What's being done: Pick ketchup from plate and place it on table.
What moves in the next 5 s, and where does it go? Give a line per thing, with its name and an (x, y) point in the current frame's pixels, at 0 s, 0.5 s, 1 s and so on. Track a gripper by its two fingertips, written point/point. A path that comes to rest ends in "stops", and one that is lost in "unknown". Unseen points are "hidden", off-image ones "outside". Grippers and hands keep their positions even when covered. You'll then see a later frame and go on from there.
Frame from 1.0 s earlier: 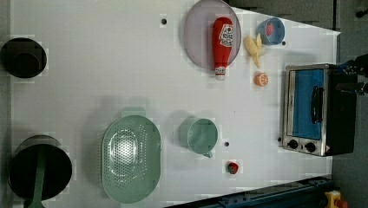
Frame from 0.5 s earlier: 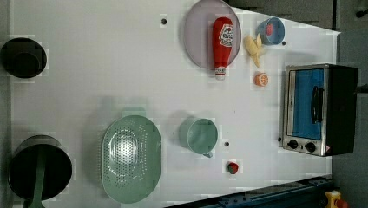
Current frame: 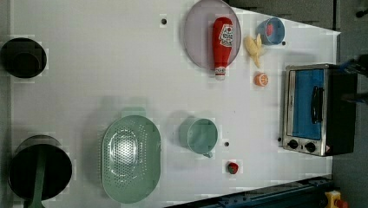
red ketchup bottle: (222, 47) (222, 47) (222, 47) (222, 47) (222, 46) (224, 43) (231, 45) (281, 48) (309, 58) (283, 81) (258, 103)
black robot gripper: (338, 68)/(342, 98) (276, 62)/(293, 81) (242, 54)/(260, 64) (226, 52)/(239, 56) (212, 50)/(221, 49) (214, 47)/(222, 46) (221, 47)/(229, 45) (268, 50)/(279, 49) (295, 59)/(307, 58) (271, 82)/(281, 80) (247, 104)/(256, 102)

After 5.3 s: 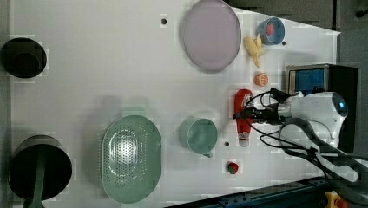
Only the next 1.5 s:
red ketchup bottle: (244, 116) (236, 119) stops
black robot gripper: (233, 117)/(241, 114) (246, 108)/(264, 116) (313, 90)/(329, 108) (354, 95)/(366, 111)

